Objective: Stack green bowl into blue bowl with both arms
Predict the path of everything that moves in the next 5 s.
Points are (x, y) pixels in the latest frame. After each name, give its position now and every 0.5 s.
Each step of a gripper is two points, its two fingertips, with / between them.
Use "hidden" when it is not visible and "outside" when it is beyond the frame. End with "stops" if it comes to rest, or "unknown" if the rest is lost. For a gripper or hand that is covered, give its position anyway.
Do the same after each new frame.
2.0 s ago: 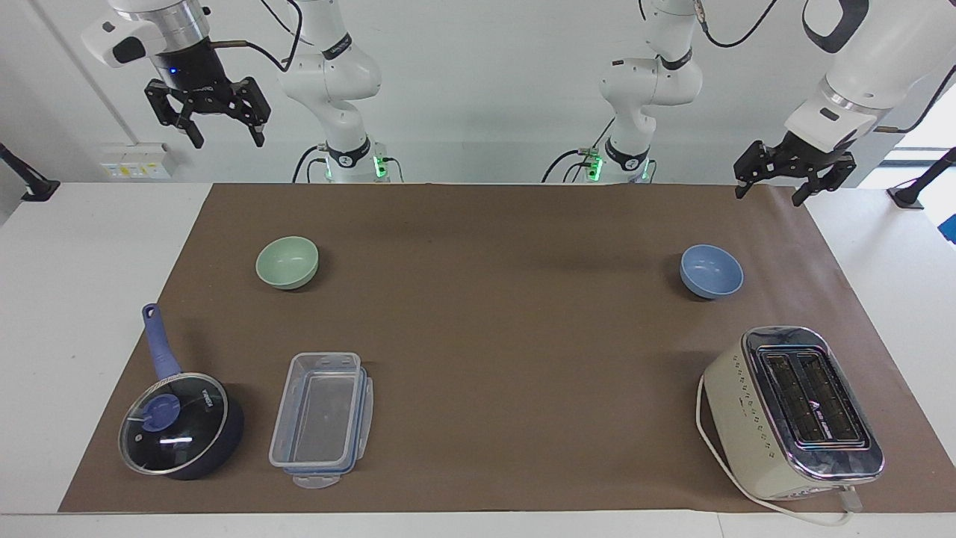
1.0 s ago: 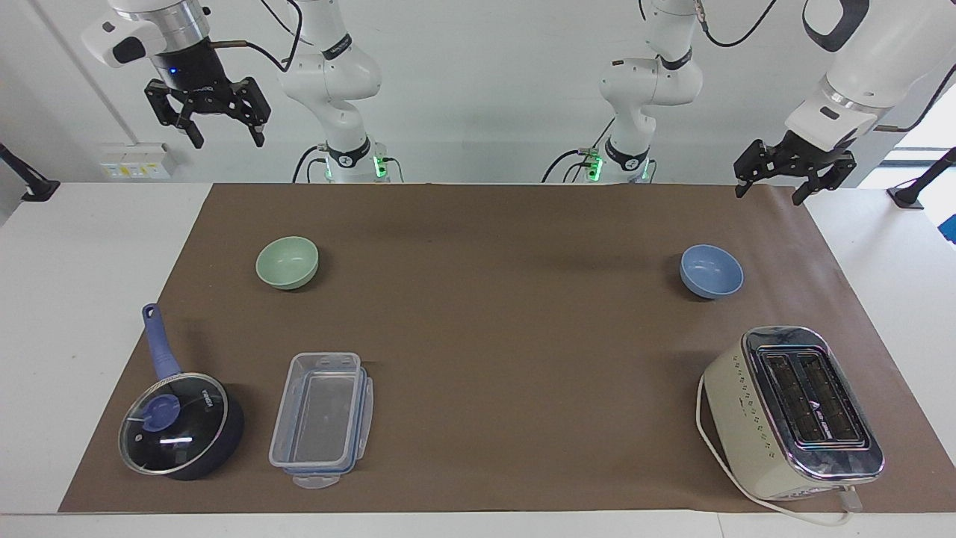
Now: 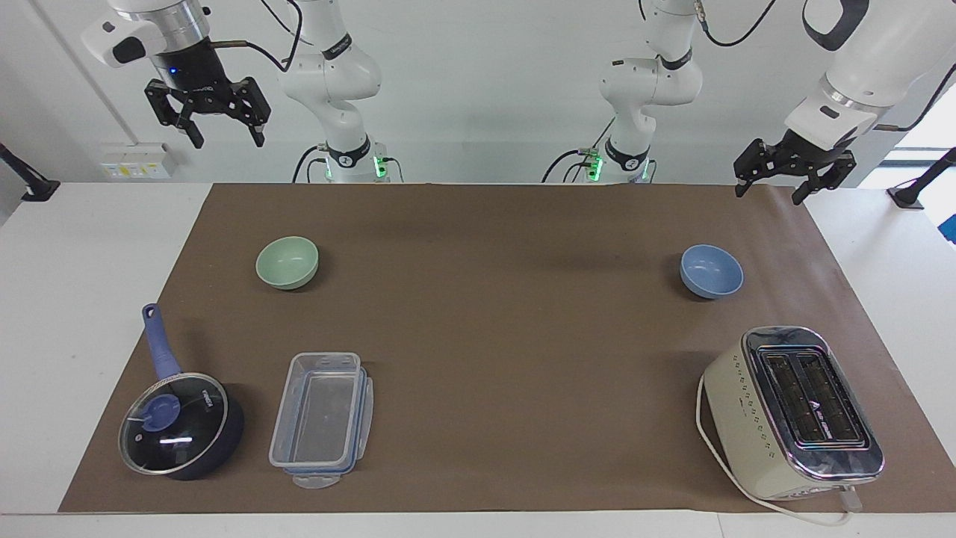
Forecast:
robot's left gripper: (743, 193)/(795, 200) (743, 193)/(795, 200) (743, 193)/(795, 200) (743, 193)/(795, 200) (743, 193)/(795, 200) (743, 193)/(795, 200) (743, 193)/(795, 200) (753, 211)/(801, 217) (756, 239)/(800, 246) (744, 258)/(782, 265) (723, 269)/(757, 275)

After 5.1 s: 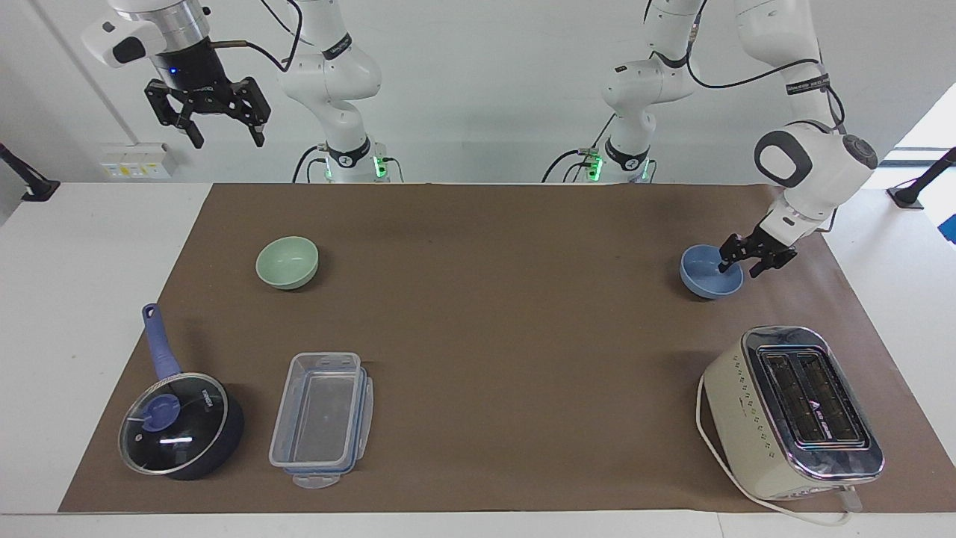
blue bowl: (711, 272) (711, 272) (710, 271) (648, 269) (625, 268) (520, 259) (491, 263) stops
robot's left gripper: (723, 270)/(754, 275) (735, 276)/(736, 276) (734, 277)/(735, 277) (676, 274)/(678, 274) (585, 265)/(586, 265) (529, 261)/(530, 261) (513, 265)/(519, 266) (506, 268)/(541, 270) (570, 261)/(610, 268) (677, 220)/(727, 230) (720, 216)/(773, 224)

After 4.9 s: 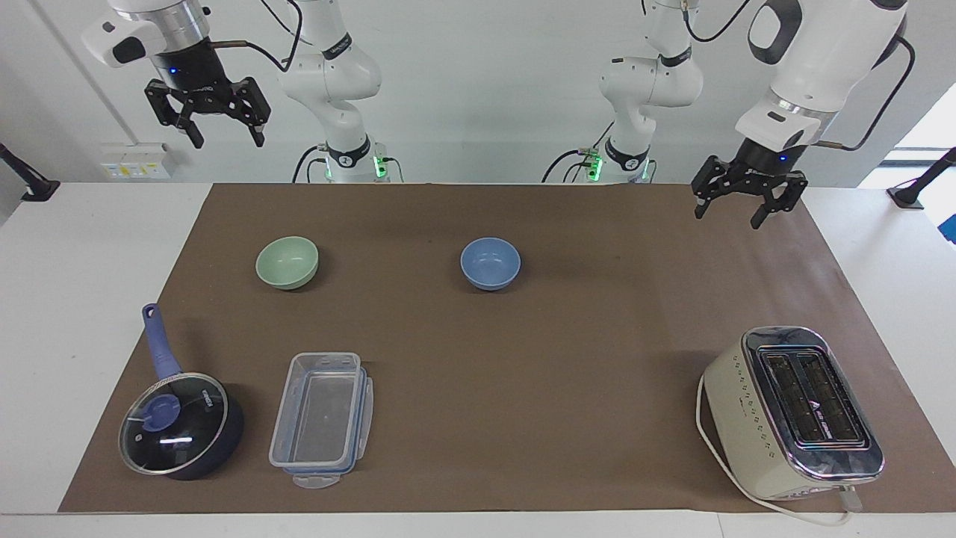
robot's left gripper: (715, 214)/(768, 223) (735, 211)/(788, 221) (746, 207)/(799, 217) stops
robot's right gripper: (202, 144)/(259, 144) (202, 144)/(259, 144) (202, 144)/(259, 144) (202, 144)/(259, 144) (202, 144)/(259, 144) (202, 144)/(259, 144) (202, 144)/(259, 143) (193, 142)/(249, 142) (194, 142)/(250, 142) (194, 143)/(250, 142) (222, 187)/(272, 186)

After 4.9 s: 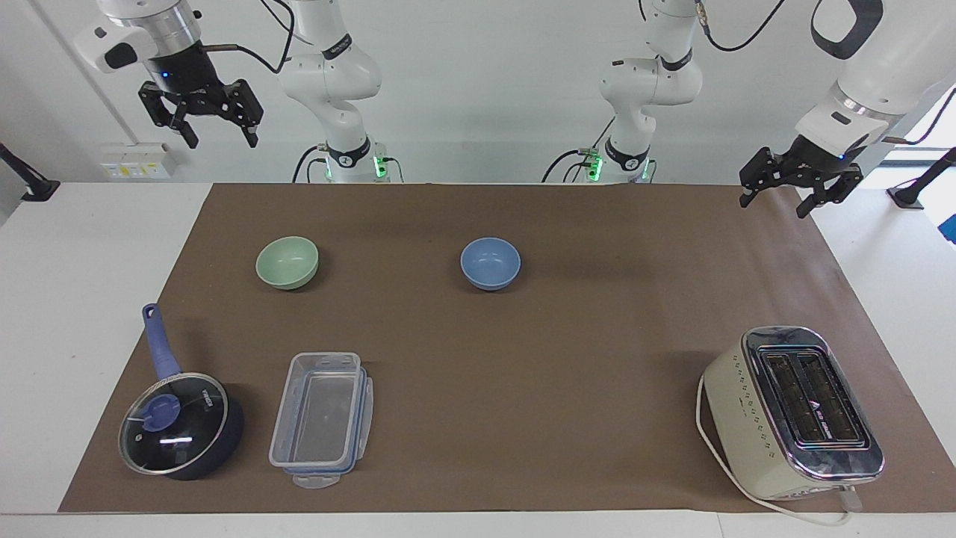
green bowl: (287, 263) (287, 263) (287, 263) (287, 263) (287, 263) (284, 256) (297, 241) (360, 238) (430, 237) (471, 238) (483, 241)
robot's right gripper: (217, 178)/(268, 177) (240, 233)/(285, 229) (236, 259)/(278, 251) (238, 269)/(278, 259) (254, 270)/(267, 267) (255, 265)/(257, 264) (262, 250)/(264, 250) (334, 247)/(337, 247) (410, 242)/(413, 242) (446, 245)/(448, 245) (454, 250)/(456, 250)

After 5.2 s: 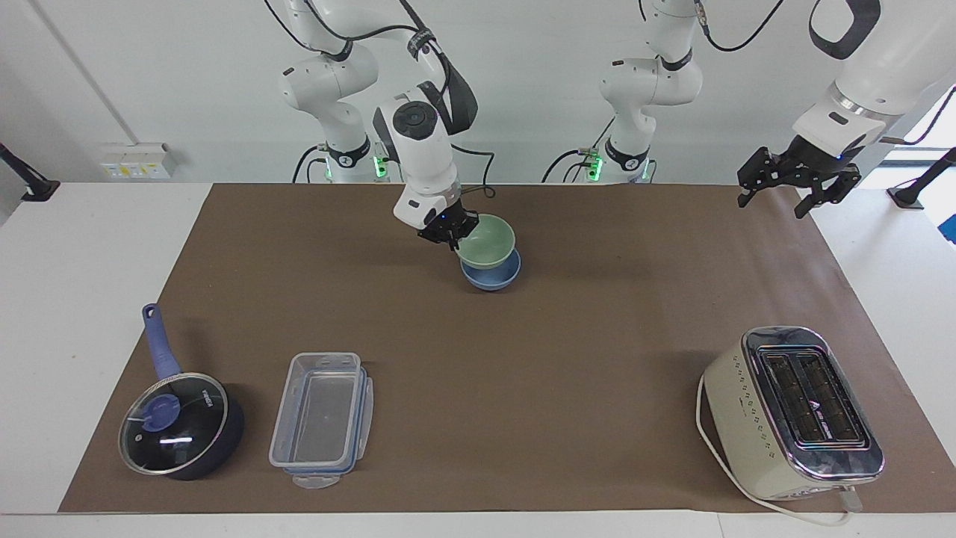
robot's right gripper: (456, 252)/(458, 252) (459, 255)/(461, 254) (462, 258)/(464, 257) (461, 260)/(463, 259) (457, 263)/(470, 260) (433, 266)/(473, 258) (377, 258)/(421, 254) (320, 231)/(364, 233) (259, 225)/(301, 229) (205, 213)/(254, 217) (185, 166)/(240, 170)

